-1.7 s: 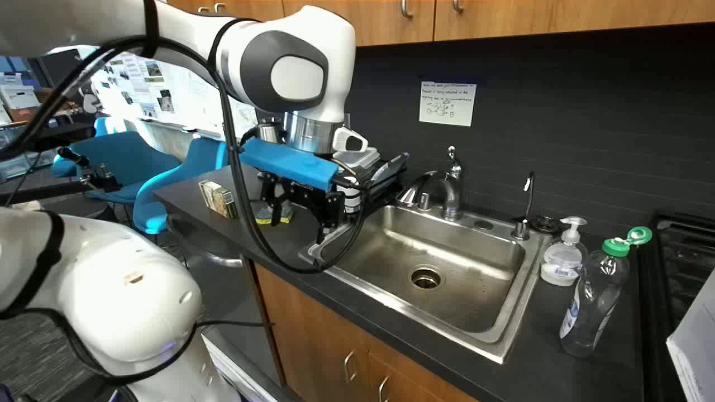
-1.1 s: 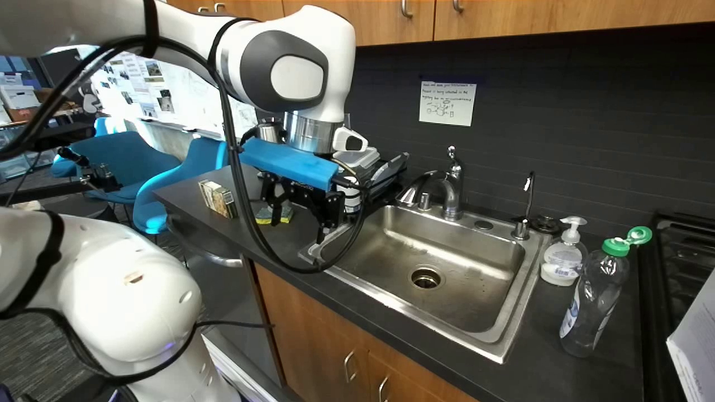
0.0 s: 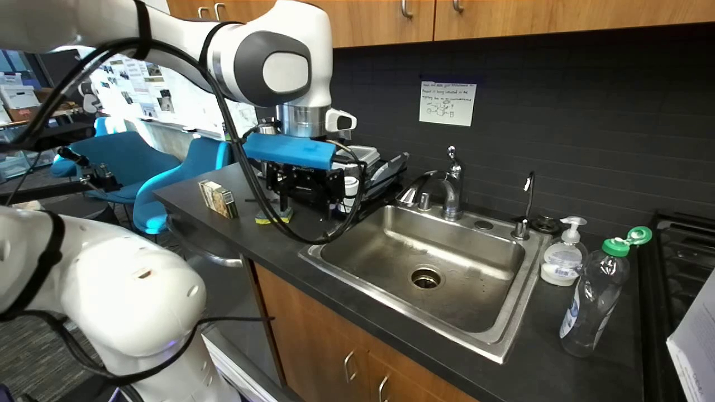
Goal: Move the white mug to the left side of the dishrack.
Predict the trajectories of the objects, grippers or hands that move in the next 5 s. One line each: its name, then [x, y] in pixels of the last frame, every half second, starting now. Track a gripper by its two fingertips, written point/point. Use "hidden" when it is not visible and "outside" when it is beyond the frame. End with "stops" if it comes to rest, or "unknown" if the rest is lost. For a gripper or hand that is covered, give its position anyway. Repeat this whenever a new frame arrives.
gripper: [327, 218]/[288, 210] [343, 200]/[304, 198] [373, 175]/[334, 179] [363, 167]/[326, 171] [356, 168]/[320, 173] [356, 169]/[320, 173] [356, 169]/[320, 173] [355, 169]/[319, 173] [358, 171]/[325, 177] [365, 167]/[335, 176] [365, 165]/[338, 175]

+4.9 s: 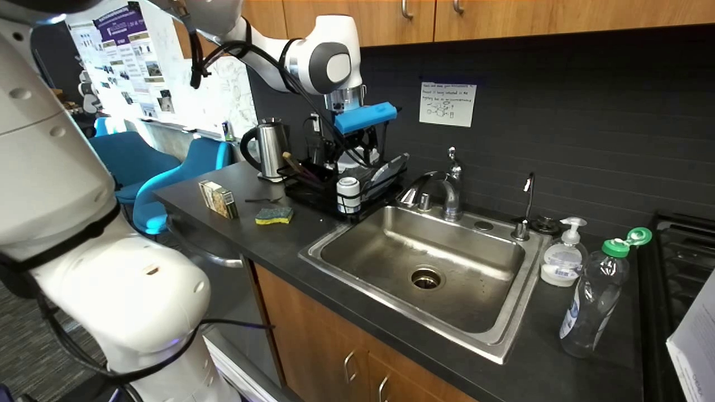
gripper: [366, 165]/[338, 175] [360, 164]/[335, 174] [359, 168]/[335, 177] [355, 172]/[333, 181] [357, 175]/[335, 184] [358, 177]/[336, 186] stops

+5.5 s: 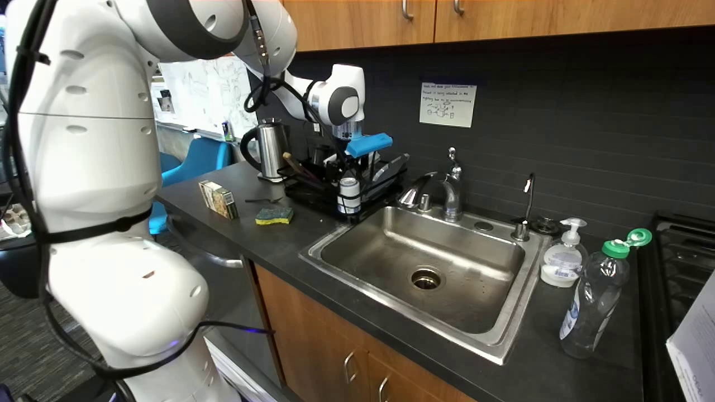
white mug: [349, 194] [350, 194] [350, 194] [351, 194] [351, 192] [351, 188] [351, 187] [350, 182] [350, 178] stops
gripper: [358, 183]/[338, 191] [357, 185]/[340, 192] [357, 185]/[340, 192] [357, 184]/[341, 192] [358, 181]/[342, 189] [357, 179]/[341, 187] [357, 178]/[341, 186] [357, 173]/[341, 181] [356, 168]/[340, 177] stops

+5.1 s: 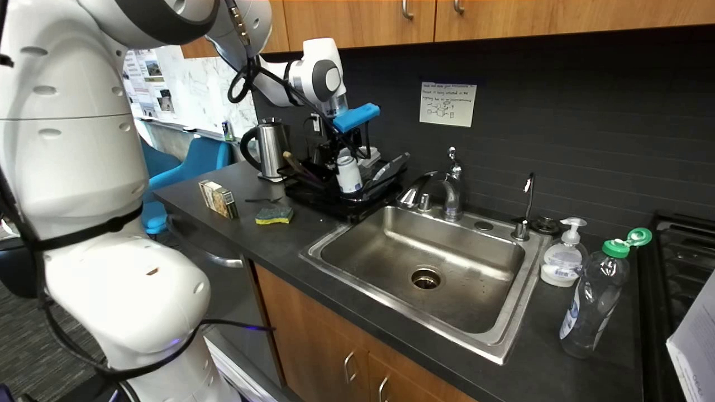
white mug: [349, 174] [348, 169] [347, 164] [346, 159] [342, 154] [339, 150] [338, 148] [336, 143] [334, 139] [331, 137] [327, 136]
gripper: [354, 163]/[338, 173] [354, 159]/[337, 169] [354, 153]/[338, 164] [351, 147]/[335, 158] [346, 141]/[331, 153] [344, 138]/[329, 150] [343, 134]/[329, 147] [340, 130]/[325, 144] [336, 126]/[323, 140] [334, 123]/[321, 138] [330, 122]/[317, 136]

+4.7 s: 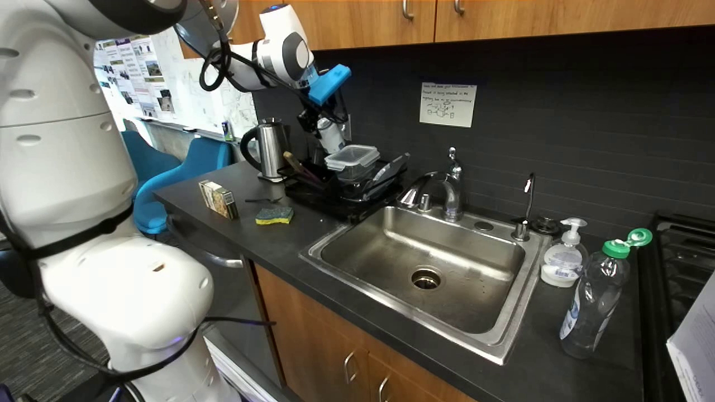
white mug: [330, 136] [325, 136] [320, 135] [313, 135] [306, 137] [302, 138] [299, 142] [299, 150] [298, 155] [296, 158] [294, 161]
gripper: [333, 122]/[320, 137] [328, 122]/[316, 136] [322, 122]/[310, 135] [315, 123]/[303, 136] [308, 124]/[296, 137] [301, 124]/[289, 137] [303, 130]/[290, 142] [304, 139]/[292, 151] [303, 143]/[290, 154] [300, 148]/[287, 158] [300, 151]/[287, 160]

